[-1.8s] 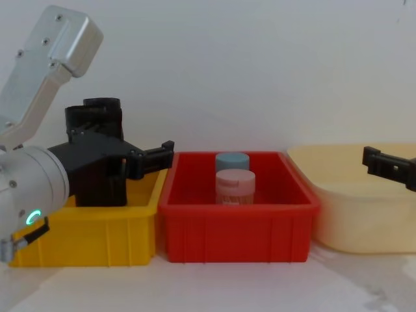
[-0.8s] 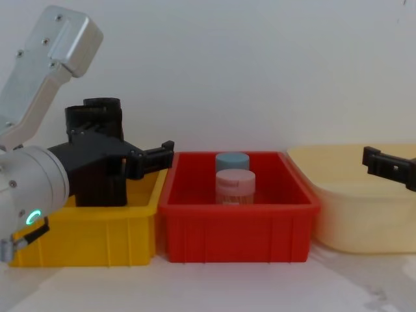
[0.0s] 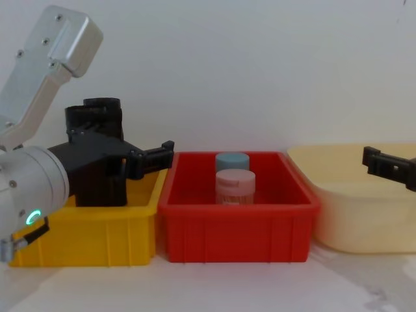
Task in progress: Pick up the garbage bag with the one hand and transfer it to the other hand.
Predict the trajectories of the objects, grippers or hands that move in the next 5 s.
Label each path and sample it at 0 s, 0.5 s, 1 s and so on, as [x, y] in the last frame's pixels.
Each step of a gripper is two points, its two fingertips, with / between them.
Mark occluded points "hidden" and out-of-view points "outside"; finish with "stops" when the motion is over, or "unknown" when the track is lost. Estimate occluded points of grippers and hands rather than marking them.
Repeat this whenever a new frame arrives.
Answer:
robot's right gripper: [366, 153]/outside [366, 153]/outside [366, 153]/outside [359, 153]/outside [321, 155]/[373, 141] [267, 175]/[311, 157] [239, 176]/[280, 156] [227, 180]/[267, 157] [222, 186]/[260, 161] [215, 192]/[252, 166] [211, 196]/[243, 172]

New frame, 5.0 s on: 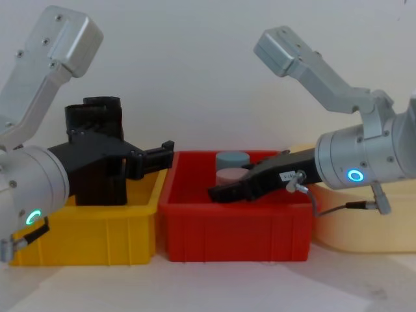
pink-lidded toothpick jar: [235, 203] [235, 201] [254, 159] [306, 138] [359, 117] [380, 187] [385, 188] stops
robot's left gripper: [119, 122]/[173, 143] [119, 122]/[173, 143] [119, 122]/[173, 143] [119, 122]/[173, 143] [119, 122]/[173, 143] [119, 122]/[173, 143] [119, 122]/[173, 143] [131, 125]/[184, 145] [136, 139]/[190, 159] [91, 138]/[147, 155] [43, 131]/[102, 145]
robot's right gripper: [211, 196]/[243, 172] [213, 193]/[238, 175] [233, 146]/[258, 129] [281, 86]/[308, 70] [337, 94]/[365, 78] [361, 123]/[397, 101] [369, 132]/[408, 108] [371, 135]/[410, 111] stops

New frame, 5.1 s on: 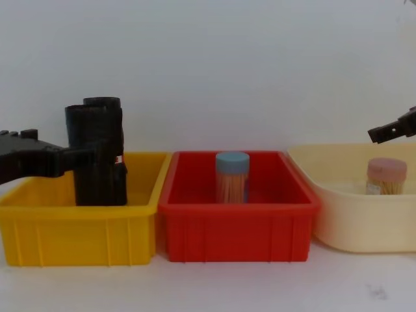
black garbage bag roll: [92, 170] [92, 170] [92, 170] [100, 171] [115, 160] [140, 131] [165, 102] [191, 81] [209, 73] [218, 72] [224, 71]
robot's left gripper: [40, 131]/[99, 144] [53, 138]/[105, 146] [83, 150]/[129, 157] [104, 156]/[133, 160] [112, 149]/[132, 152] [127, 96]/[145, 96] [156, 75]/[174, 73] [198, 71]/[215, 69] [214, 62]/[231, 60] [222, 62]/[239, 60] [229, 61]/[246, 58]
robot's right gripper: [372, 135]/[411, 112] [372, 135]/[411, 112] [372, 135]/[411, 112] [372, 135]/[411, 112] [372, 135]/[411, 111] [372, 135]/[411, 111] [372, 135]/[411, 112] [370, 135]/[409, 112] [352, 134]/[387, 114] [333, 129]/[365, 111] [316, 131]/[345, 114]

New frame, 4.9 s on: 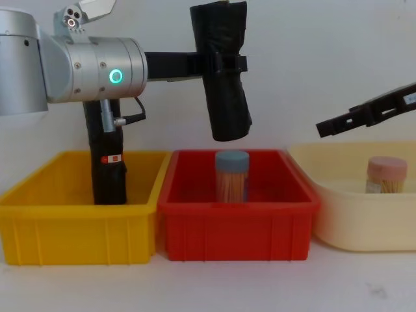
black garbage bag roll: [223, 70] [231, 72] [230, 77] [230, 82] [234, 80] [237, 75] [240, 70] [242, 65] [243, 62] stops
robot's left gripper: [227, 61]/[245, 58] [235, 63]/[253, 59] [228, 70]/[245, 69] [231, 73]/[248, 73] [236, 70]/[254, 69] [239, 65]/[256, 63] [242, 58]/[259, 54] [244, 54]/[261, 48] [245, 52]/[262, 46] [245, 52]/[262, 45] [243, 52]/[265, 44]
robot's right gripper: [320, 131]/[350, 113] [297, 132]/[326, 115] [286, 131]/[315, 113] [281, 129]/[309, 111] [268, 121]/[296, 104] [255, 117]/[283, 100] [245, 115]/[274, 98] [239, 116]/[269, 100] [230, 116]/[261, 101] [223, 115]/[251, 103] [227, 113]/[243, 106]

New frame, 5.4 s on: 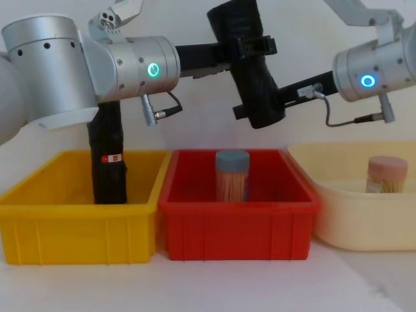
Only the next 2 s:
black garbage bag roll: [249, 63] [292, 70] [335, 84] [378, 97] [412, 108]
robot's right gripper: [236, 114]/[252, 107] [281, 120]/[298, 113] [337, 109]/[357, 101] [397, 123]/outside outside

